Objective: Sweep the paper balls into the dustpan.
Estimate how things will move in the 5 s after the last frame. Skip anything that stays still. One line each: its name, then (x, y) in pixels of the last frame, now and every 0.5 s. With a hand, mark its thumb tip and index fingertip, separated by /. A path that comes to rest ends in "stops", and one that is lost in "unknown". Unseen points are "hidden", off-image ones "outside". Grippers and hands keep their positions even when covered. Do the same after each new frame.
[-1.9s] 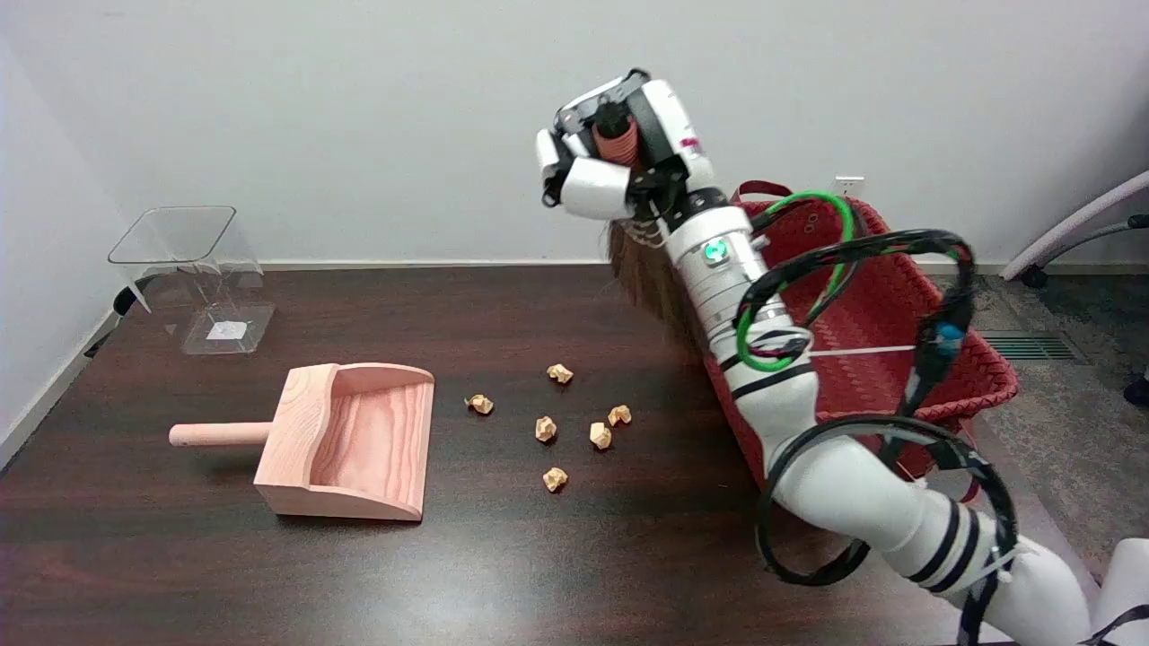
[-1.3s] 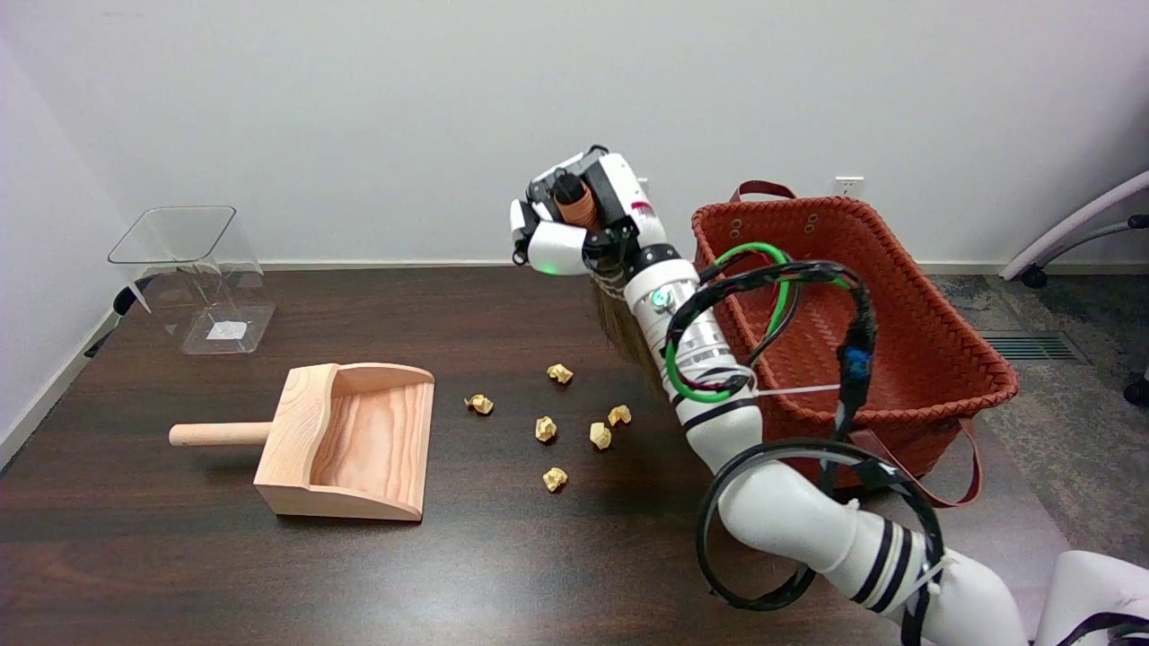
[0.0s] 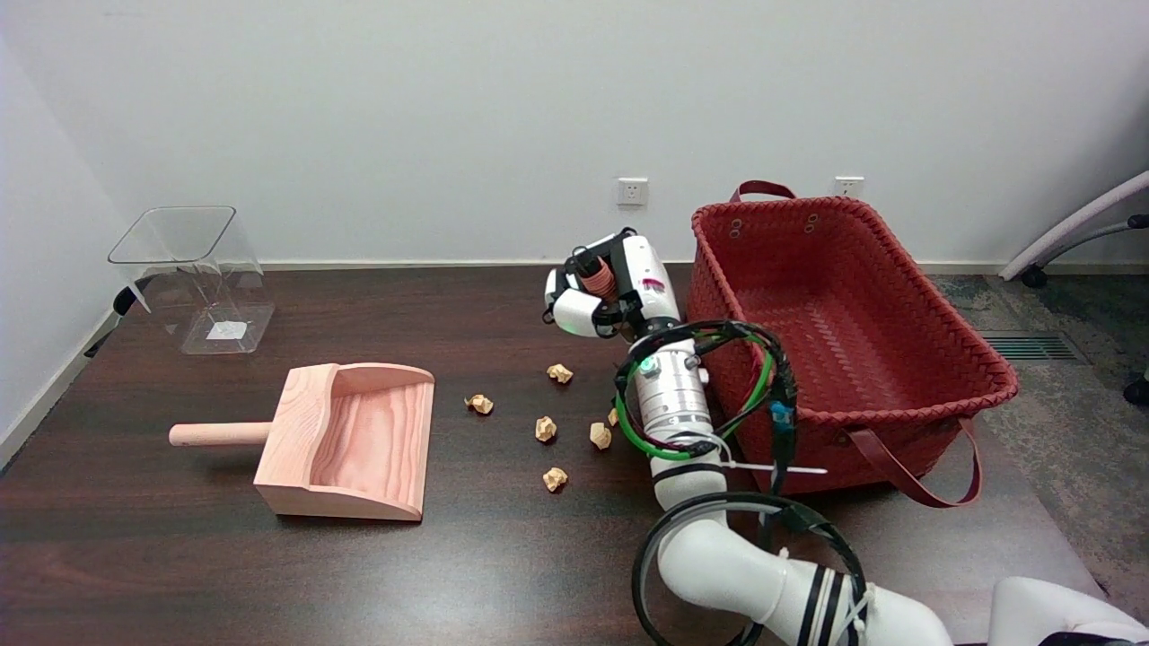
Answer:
straw hand broom: (627, 371) (592, 382) (549, 379) (507, 377) (464, 377) (432, 373) (417, 369) (413, 358) (433, 323) (475, 287) (501, 293)
crumpled yellow paper ball: (479, 404) (479, 404) (479, 404) (479, 404) hidden hidden hidden hidden hidden (443, 397) (443, 397)
crumpled yellow paper ball: (546, 429) (546, 429) (544, 429) hidden hidden (427, 461) (401, 465) (352, 470) (318, 472) stops
crumpled yellow paper ball: (600, 434) (600, 434) hidden hidden hidden hidden hidden hidden (372, 476) stops
crumpled yellow paper ball: (619, 415) hidden hidden hidden hidden hidden hidden hidden (324, 458) stops
crumpled yellow paper ball: (555, 479) (555, 479) (555, 479) hidden hidden hidden hidden hidden (432, 501) stops
white five-fingered robot hand: (573, 285)/(576, 267) (542, 294)/(544, 276) (499, 293)/(503, 273) (452, 289)/(453, 271) (406, 285)/(407, 270) (371, 278)/(375, 264) (361, 267)/(368, 254) (364, 249)/(373, 236) (376, 215)/(384, 200) (409, 191)/(413, 173) (439, 201)/(442, 184)

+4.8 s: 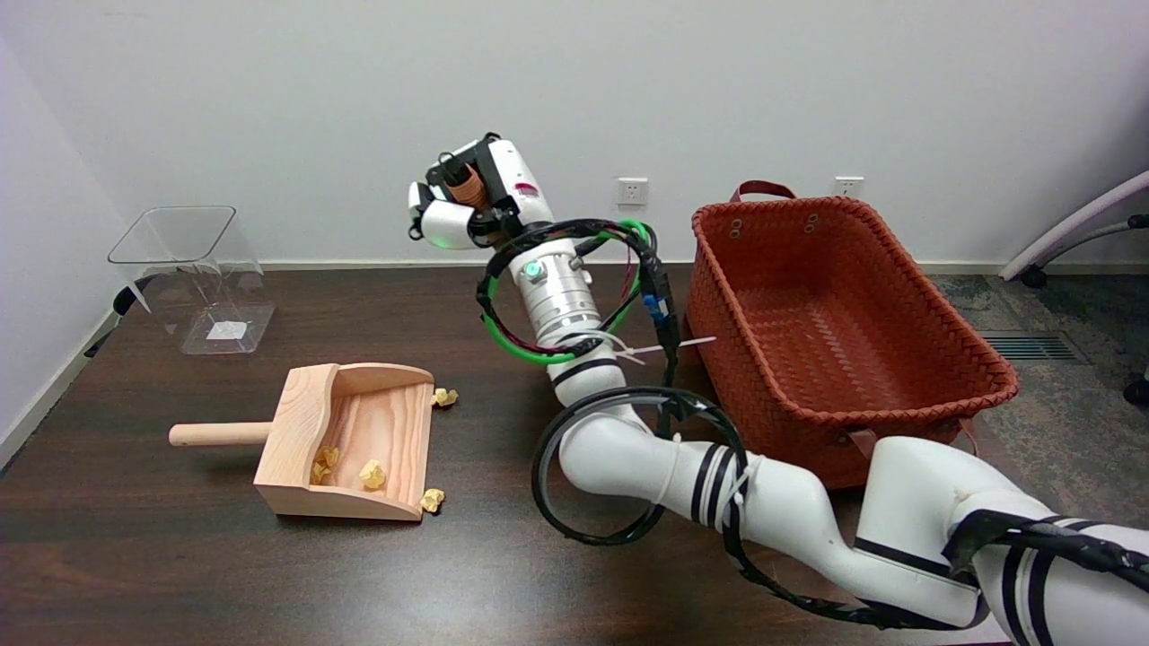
straw hand broom: (499, 284) (504, 306) (509, 328) (507, 349) (475, 360) (443, 371) (415, 378) (408, 364) (445, 343) (507, 346) (567, 374)
crumpled yellow paper ball: (443, 397) (443, 397) (443, 397) (443, 397) hidden hidden (338, 459) stops
crumpled yellow paper ball: (372, 476) (372, 476) (372, 476) (372, 476) (372, 476) (372, 476) (372, 476) (340, 480) stops
white five-fingered robot hand: (436, 192)/(438, 174) (444, 215)/(448, 198) (452, 238)/(457, 223) (452, 257)/(459, 243) (422, 260)/(431, 248) (392, 263)/(402, 252) (374, 263)/(385, 252) (363, 252)/(372, 238) (386, 248)/(391, 229) (443, 260)/(447, 239) (502, 285)/(506, 266)

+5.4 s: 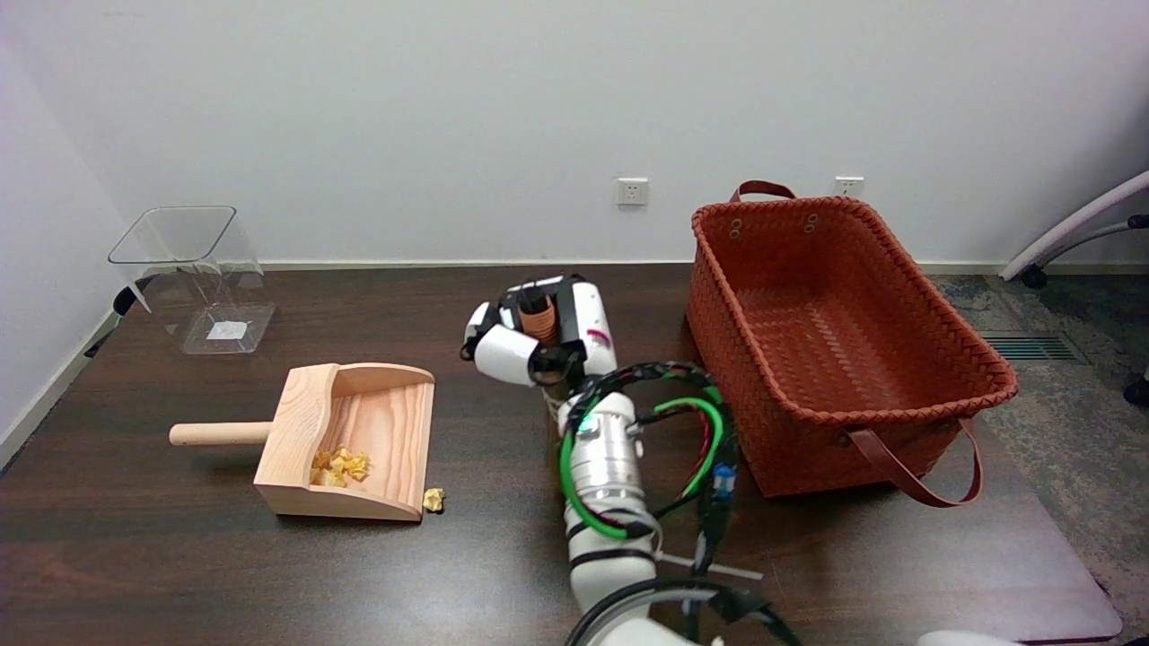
straw hand broom: (573, 422) (521, 435) (470, 448) (446, 455) (436, 451) (428, 436) (418, 416) (406, 402) (399, 386) (393, 360) (408, 337)
crumpled yellow paper ball: (433, 501) (433, 501) (433, 501) (433, 501) hidden hidden hidden hidden hidden (400, 479) (400, 479)
white five-fingered robot hand: (499, 321)/(505, 303) (449, 328)/(456, 312) (400, 334)/(408, 321) (382, 333)/(391, 321) (383, 324)/(395, 313) (383, 308)/(396, 297) (378, 290)/(390, 279) (368, 280)/(380, 267) (355, 268)/(367, 253) (334, 244)/(345, 226) (343, 226)/(352, 208)

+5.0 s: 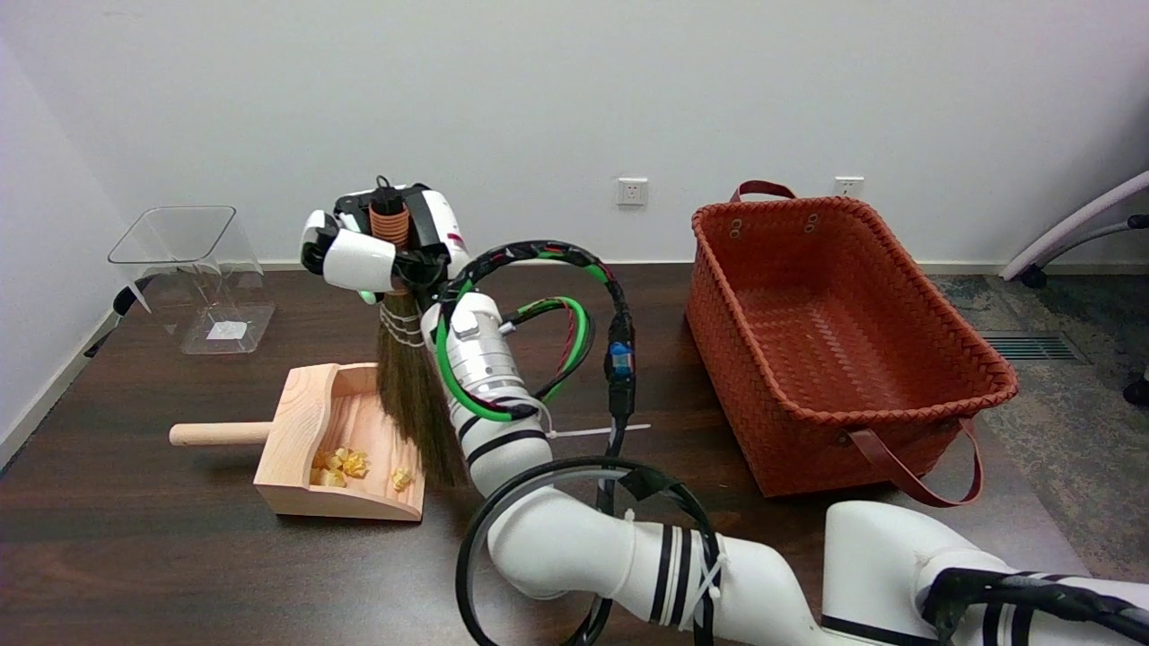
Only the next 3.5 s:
straw hand broom: (408, 337) (442, 366) (436, 406) (413, 416) (391, 402) (420, 338) (449, 274) (467, 235)
crumpled yellow paper ball: (400, 479) (400, 479) (400, 479) (399, 481) (336, 467) stops
white five-fingered robot hand: (343, 226)/(352, 208) (376, 265)/(385, 246) (372, 296)/(382, 280) (343, 309)/(352, 293) (320, 291)/(330, 275) (346, 237)/(355, 219) (372, 183)/(380, 163) (388, 151)/(395, 129)

